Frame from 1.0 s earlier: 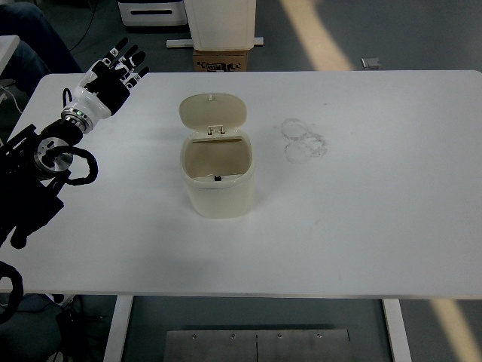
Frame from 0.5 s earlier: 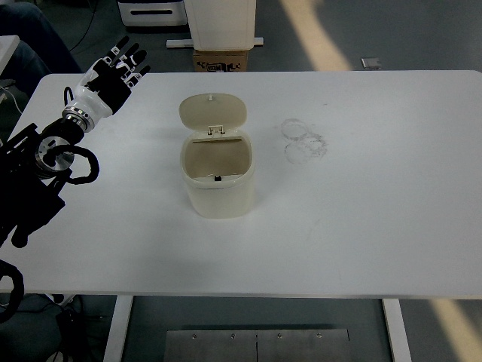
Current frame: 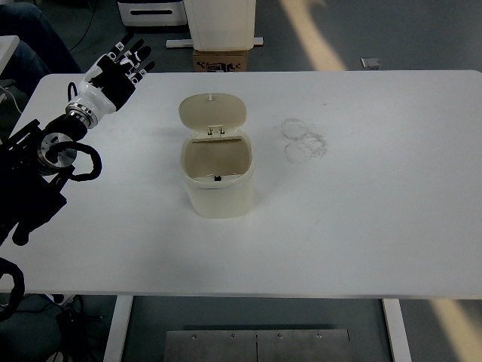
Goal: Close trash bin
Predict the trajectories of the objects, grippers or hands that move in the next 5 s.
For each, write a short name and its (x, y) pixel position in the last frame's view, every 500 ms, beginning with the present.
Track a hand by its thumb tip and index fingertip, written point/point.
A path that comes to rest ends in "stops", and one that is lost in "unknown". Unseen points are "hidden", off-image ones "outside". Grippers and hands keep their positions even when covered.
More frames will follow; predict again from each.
cream trash bin lid: (213, 112) (213, 112) (213, 112) (213, 112) (213, 112) (213, 112) (213, 112) (214, 118) (215, 134) (216, 146) (217, 154)
black and white robot hand: (154, 63)/(149, 51) (154, 60)/(149, 47) (158, 28)/(152, 15) (176, 25)/(173, 13) (205, 72)/(200, 53) (216, 84)/(209, 59) (194, 115)/(191, 88) (204, 138)/(200, 108) (209, 163)/(210, 136) (207, 182)/(209, 155) (208, 195)/(207, 168)

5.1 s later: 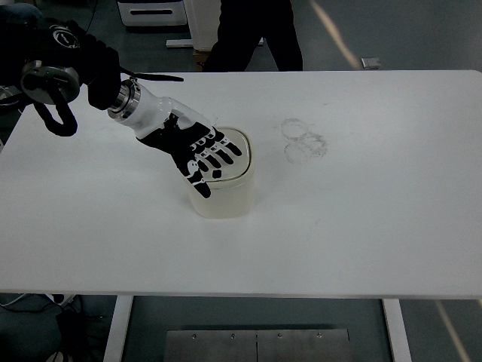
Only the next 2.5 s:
black and white robot hand: (208, 197)/(207, 170) (207, 197)/(207, 170) (206, 126)/(206, 101) (194, 27)/(195, 14) (168, 30)/(164, 20) (154, 51)/(150, 38)

